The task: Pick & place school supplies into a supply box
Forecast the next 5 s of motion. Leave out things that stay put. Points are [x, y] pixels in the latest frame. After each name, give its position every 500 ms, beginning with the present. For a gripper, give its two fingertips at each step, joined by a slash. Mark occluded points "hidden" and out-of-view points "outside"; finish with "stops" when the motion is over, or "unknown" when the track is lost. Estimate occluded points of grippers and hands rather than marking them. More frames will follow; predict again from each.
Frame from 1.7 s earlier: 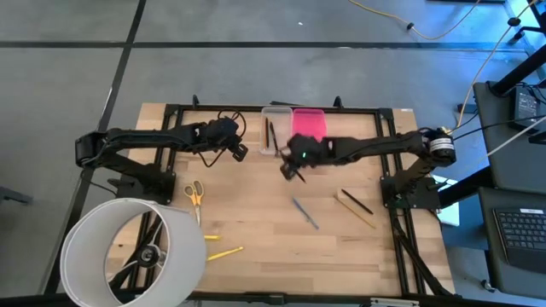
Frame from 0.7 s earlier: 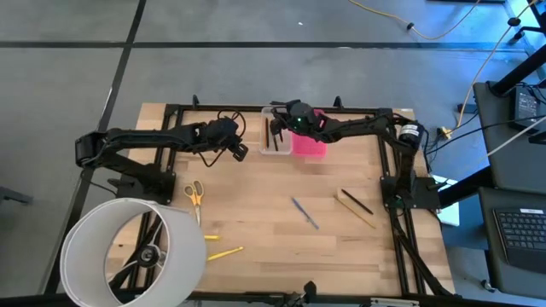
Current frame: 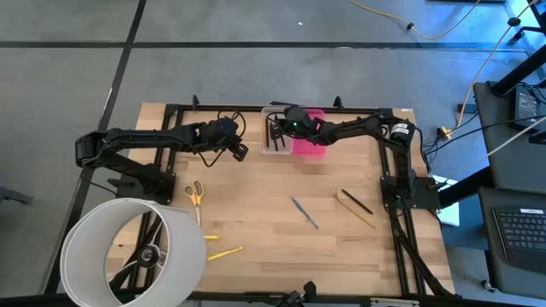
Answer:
black pencil: [357, 201] [357, 201] [357, 201] [357, 201] [357, 201] [357, 201] [357, 201] [357, 201] [358, 201] [359, 199] [340, 186]
robot's right gripper: [276, 121]/[278, 120] [275, 121]/[279, 120] [273, 135]/[276, 132] [325, 171]/[328, 167] [356, 186]/[360, 180] [367, 202]/[377, 192] [366, 212]/[373, 204] [366, 212]/[372, 206] [368, 212]/[372, 208] [370, 210]/[371, 209] [355, 207]/[356, 206]

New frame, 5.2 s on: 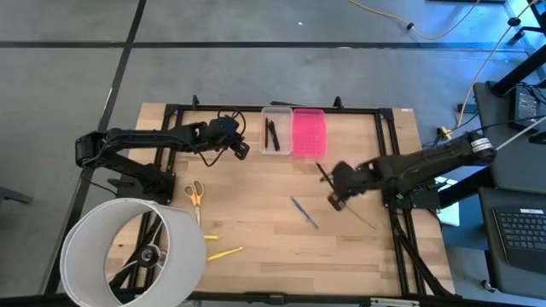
black pencil: [328, 178] [299, 120] [282, 118] [278, 125] [282, 131] [283, 132] [284, 133] [284, 133] stops
robot's right gripper: [335, 192]/[336, 191] [296, 136]/[297, 135] [281, 131]/[283, 130] [282, 140]/[283, 140] [285, 144]/[286, 143] [284, 144]/[287, 143] [283, 138]/[287, 136] [313, 156]/[317, 152] [341, 187]/[344, 183] [338, 197]/[341, 193] [334, 200]/[339, 193]

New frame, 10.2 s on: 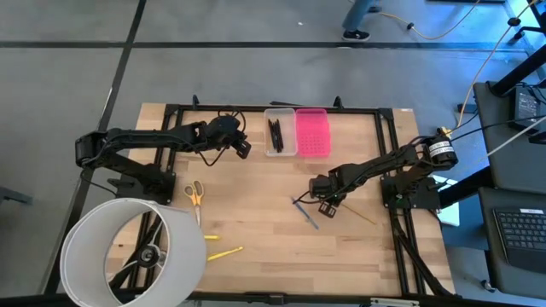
yellow wooden pencil: [354, 211] [353, 211] [351, 210] [338, 198] [306, 158] [289, 128] [287, 126] [288, 132] stops
robot's right gripper: [330, 199]/[332, 195] [330, 199]/[331, 196] [331, 198]/[331, 197] [322, 194]/[323, 193] [290, 155]/[290, 154] [281, 103]/[281, 103] [279, 111]/[280, 110] [280, 114]/[281, 114] [280, 116]/[282, 115] [293, 142]/[295, 140] [297, 187]/[298, 184]

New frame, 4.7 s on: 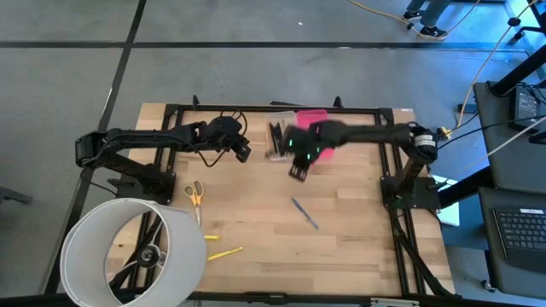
blue pen: [305, 213] [305, 213] [305, 213] [305, 213] [305, 213] [305, 213] [305, 213] [307, 211] [314, 208] [310, 194] [290, 153]
robot's right gripper: [297, 166]/[298, 163] [298, 193]/[299, 190] [302, 195]/[304, 192] [293, 201]/[297, 193] [293, 201]/[297, 193] [293, 203]/[297, 194] [295, 208]/[299, 199] [297, 204]/[299, 199] [299, 203]/[300, 202] [299, 197]/[299, 196] [272, 146]/[273, 144]

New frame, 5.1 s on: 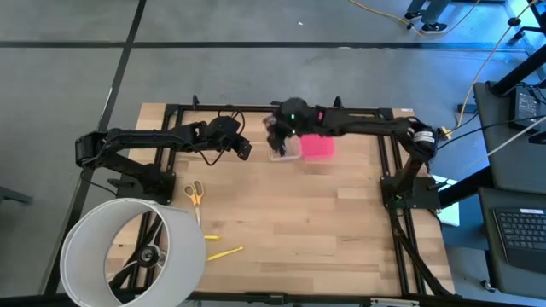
robot's left gripper: [246, 140]/[248, 141] [246, 140]/[248, 141] [246, 140]/[248, 142] [247, 140]/[249, 142] [248, 139]/[250, 141] [253, 145]/[255, 148] [262, 151]/[266, 159] [253, 191]/[252, 200] [239, 241]/[237, 246] [236, 246]/[235, 251] [238, 245]/[236, 253]
robot's right gripper: [268, 130]/[269, 129] [274, 119]/[276, 118] [277, 123]/[279, 123] [278, 124]/[281, 123] [278, 126]/[282, 123] [299, 161]/[302, 156] [315, 168]/[317, 164] stops

